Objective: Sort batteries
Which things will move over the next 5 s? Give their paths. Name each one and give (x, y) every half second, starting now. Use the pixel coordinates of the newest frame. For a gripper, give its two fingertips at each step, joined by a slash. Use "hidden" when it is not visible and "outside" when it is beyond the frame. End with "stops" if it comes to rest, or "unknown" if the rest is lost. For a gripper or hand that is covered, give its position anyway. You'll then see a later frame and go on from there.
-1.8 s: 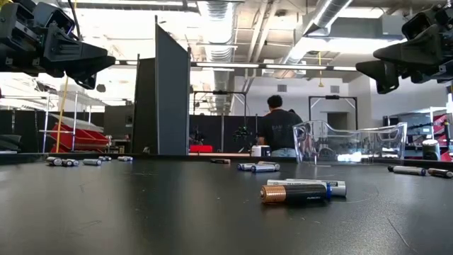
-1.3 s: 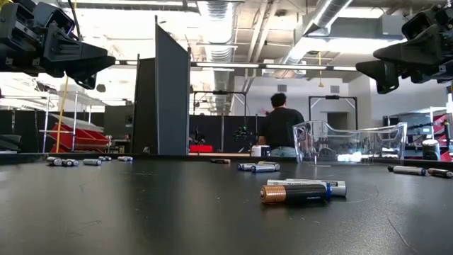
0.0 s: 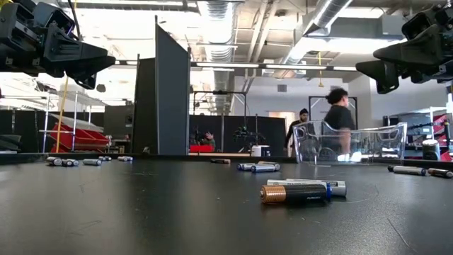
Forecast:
right gripper: (355, 67)/(373, 53) (355, 67)/(373, 53) (355, 66)/(373, 52) (354, 66)/(371, 51) (351, 69)/(365, 55) (348, 60)/(359, 46) (329, 57)/(323, 41) (306, 79)/(291, 66) (314, 65)/(295, 55) (336, 68)/(316, 63) (355, 79)/(337, 78)

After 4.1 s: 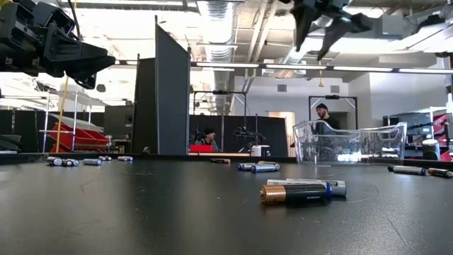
clear plastic bin: (350, 143) (350, 143) (350, 143) (350, 143) (350, 143) (350, 143) (349, 141) (333, 125) (319, 123) (310, 132) (304, 137)
right gripper: (318, 60)/(297, 51) (340, 70)/(320, 66) (356, 83)/(340, 81) (358, 104)/(352, 103) (358, 128)/(362, 128) (358, 144)/(366, 144) (361, 149)/(366, 149) (358, 133)/(360, 133) (352, 126)/(355, 126) (349, 133)/(351, 133) (343, 137)/(348, 138)

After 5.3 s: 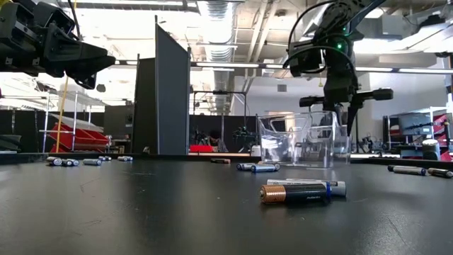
right gripper: (340, 136)/(348, 137) (334, 113)/(340, 113) (341, 104)/(348, 104) (340, 118)/(348, 118) (334, 118)/(343, 118) (335, 135)/(343, 135) (334, 127)/(343, 128) (323, 116)/(332, 117) (317, 115)/(326, 119) (319, 117)/(339, 120) (316, 134)/(338, 138)

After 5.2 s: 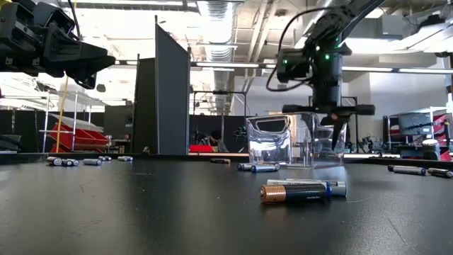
clear plastic bin: (296, 141) (312, 127) (328, 113) (359, 120) (371, 131) (369, 138) (372, 142) (375, 142) (377, 142) stops
right gripper: (314, 145)/(333, 149) (333, 134)/(344, 136) (353, 122)/(356, 123) (383, 127)/(385, 128) (393, 137)/(395, 138) (391, 145)/(395, 145) (392, 140)/(397, 140) (395, 133)/(402, 132) (396, 131)/(402, 129) (399, 132)/(406, 132) (399, 137)/(407, 136)

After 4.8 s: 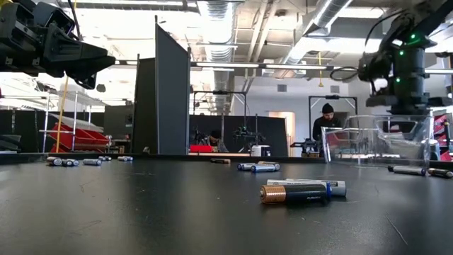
left gripper: (115, 60)/(108, 52) (115, 60)/(108, 52) (115, 61)/(108, 51) (115, 61)/(108, 50) (114, 60)/(107, 47) (100, 52)/(96, 43) (75, 63)/(75, 60) outside outside outside outside
right gripper: (402, 139)/(411, 139) (394, 133)/(401, 132) (373, 114)/(378, 114) (351, 95)/(355, 96) (331, 81)/(334, 84) (320, 82)/(323, 86) (324, 77)/(327, 81) (337, 71)/(341, 76) (338, 71)/(342, 76) (337, 70)/(341, 74) (332, 66)/(336, 71)

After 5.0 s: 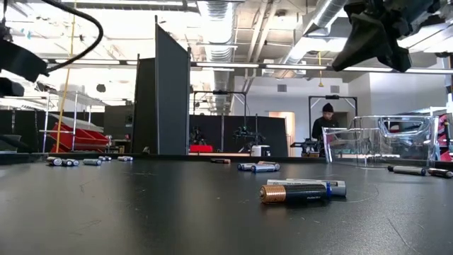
clear plastic bin: hidden hidden (79, 56) (157, 77) (234, 99) (281, 116) (283, 124) (291, 128) (300, 140) stops
left gripper: outside outside (96, 75)/(94, 74) (160, 87)/(159, 86) (225, 99)/(224, 97) (263, 111)/(263, 109) (264, 124)/(265, 122) (270, 131)/(271, 130) (262, 122)/(261, 119) (250, 96)/(251, 93) (243, 81)/(245, 78)
right gripper: (332, 66)/(336, 71) (343, 65)/(346, 71) (349, 68)/(352, 74) (348, 76)/(352, 82) (347, 84)/(351, 90) (346, 89)/(350, 94) (343, 88)/(347, 93) (342, 87)/(346, 91) (342, 83)/(346, 88) (338, 67)/(343, 72) (336, 58)/(340, 62)

